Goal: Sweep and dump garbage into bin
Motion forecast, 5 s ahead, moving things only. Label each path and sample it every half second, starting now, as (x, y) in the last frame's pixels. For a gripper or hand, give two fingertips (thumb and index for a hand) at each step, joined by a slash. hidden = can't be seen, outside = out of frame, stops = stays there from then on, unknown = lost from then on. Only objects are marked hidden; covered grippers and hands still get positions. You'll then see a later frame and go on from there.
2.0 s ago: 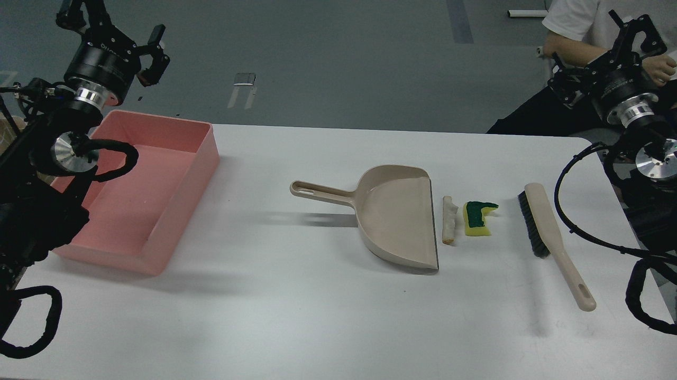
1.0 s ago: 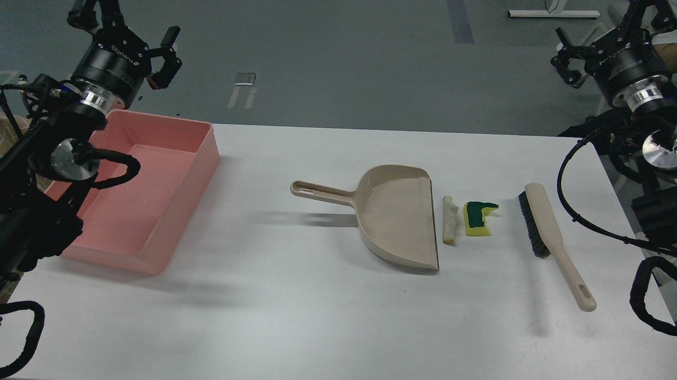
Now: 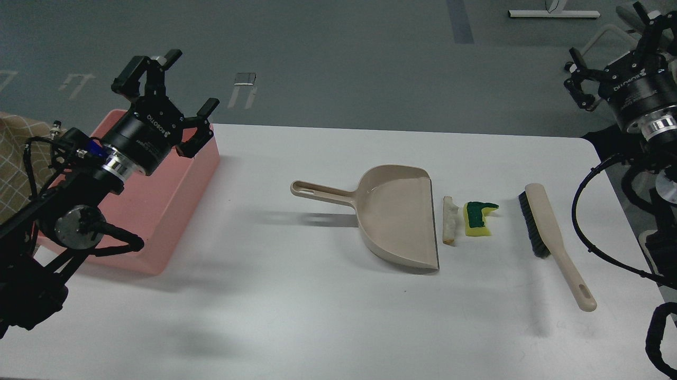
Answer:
beige dustpan: (387, 212) (387, 212) (387, 212) (387, 212) (386, 211) (386, 210) (386, 210) (386, 210) (385, 210) (380, 194) (379, 198)
robot's left gripper: (177, 53)/(213, 97) (247, 142)/(258, 179) (285, 188)/(283, 214) (285, 170)/(284, 194) (304, 165)/(302, 188) (304, 168)/(301, 192) (307, 166)/(305, 185) (309, 170)/(308, 181) (311, 175)/(310, 177) (302, 161)/(302, 161) (294, 164)/(294, 164)
robot's right gripper: (639, 4)/(578, 45) (661, 41)/(599, 77) (675, 40)/(611, 75) (672, 47)/(609, 82) (669, 53)/(607, 87) (666, 58)/(604, 92) (667, 60)/(605, 93) (664, 62)/(602, 95) (664, 62)/(603, 94) outside/(650, 88) (676, 69)/outside

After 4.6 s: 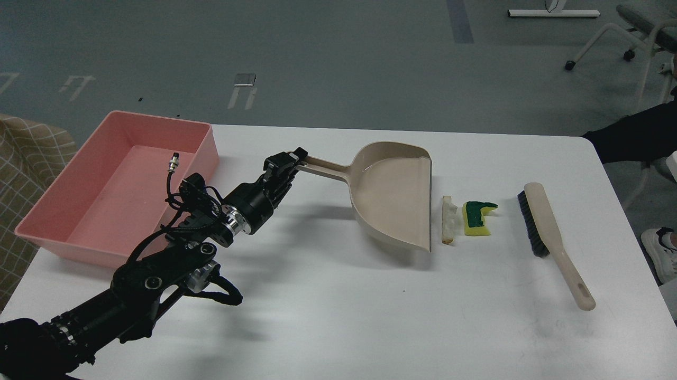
beige dustpan: (382, 191) (378, 200) (374, 210) (371, 218) (369, 222) (367, 222) (368, 222) (369, 221) (369, 218) (366, 208) (353, 183)
beige hand brush: (551, 239) (551, 239) (551, 239) (551, 239) (550, 239) (545, 238) (543, 237) (504, 239) (458, 234) (410, 194) (502, 156)
yellow-green sponge: (479, 218) (479, 218) (479, 218) (479, 218) (479, 218) (479, 218) (479, 218) (457, 216) (424, 210) (358, 192) (333, 182)
piece of bread: (450, 221) (450, 221) (450, 221) (450, 221) (450, 221) (450, 221) (450, 221) (435, 222) (412, 222) (367, 217) (355, 195)
robot's left gripper: (302, 157)/(302, 157) (294, 166)/(294, 166) (290, 176)/(290, 176) (294, 177)/(294, 177) (290, 181)/(290, 181) (291, 180)/(291, 180) (292, 181)/(292, 181) (294, 179)/(294, 179) (292, 178)/(292, 178) (286, 173)/(286, 173) (281, 163)/(281, 163)
robot's right gripper: outside (629, 100)/(659, 122) (569, 204)/(612, 211) (559, 254)/(589, 260) (536, 259)/(572, 267) (531, 258)/(553, 264) (532, 265)/(545, 268) (531, 267)/(531, 267) (460, 266)/(460, 266) (407, 230)/(408, 230) (513, 188)/(513, 188)

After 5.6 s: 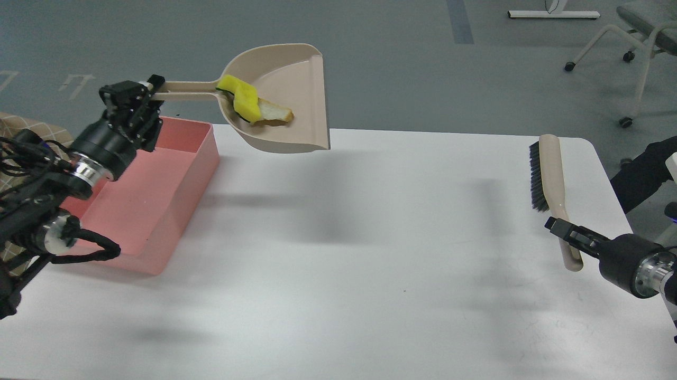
beige dustpan: (267, 97) (119, 74) (43, 98) (42, 116) (61, 112) (77, 107) (71, 105) (52, 89) (101, 74) (250, 103) (347, 169)
beige hand brush: (552, 195) (551, 210) (550, 208) (547, 205) (545, 206) (544, 207) (543, 208) (543, 209) (556, 201) (576, 184) (560, 187)
yellow-green sponge: (240, 97) (94, 80) (30, 103) (32, 122) (61, 121) (89, 121) (109, 123) (149, 158) (175, 182) (175, 183) hidden
piece of bread: (270, 111) (133, 94) (72, 113) (72, 132) (100, 128) (126, 124) (140, 124) (141, 172) (143, 203) (143, 204) hidden
robot's left gripper: (160, 83)/(160, 84) outside outside outside outside (15, 84)/(15, 85) outside outside outside (198, 71)/(198, 71) (273, 138)/(273, 139)
robot's right gripper: (550, 224)/(551, 225) (549, 238)/(550, 239) (548, 237)/(549, 237) (544, 233)/(545, 234) (540, 230)/(541, 230) (537, 236)/(538, 236) (539, 237)/(540, 237) (538, 238)/(539, 239) (547, 230)/(548, 231) (579, 204)/(580, 206) (548, 225)/(550, 226)

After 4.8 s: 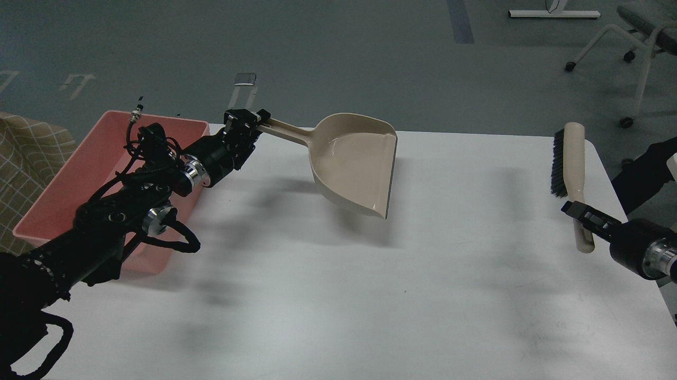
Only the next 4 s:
beige dustpan: (345, 160) (350, 182) (365, 191) (370, 198) stops
beige hand brush: (572, 179) (541, 198) (525, 208) (525, 210) (520, 213) (510, 218) stops
human hand: outside outside outside outside outside (623, 179)/(630, 191) (602, 165)/(614, 174) (626, 169)/(636, 178) outside
robot's left gripper: (268, 121)/(268, 122) (276, 152)/(276, 152) (294, 161)/(294, 162) (290, 152)/(287, 178) (277, 143)/(276, 172) (253, 112)/(257, 145) (198, 40)/(218, 81) outside/(150, 36) (122, 15)/(163, 56)
robot's right gripper: (564, 210)/(566, 211) (538, 232)/(540, 233) (526, 238)/(528, 238) (524, 238)/(532, 240) (520, 238)/(538, 242) (525, 217)/(552, 223) (577, 100)/(595, 128) (611, 30)/(577, 78) (611, 55)/(562, 93)

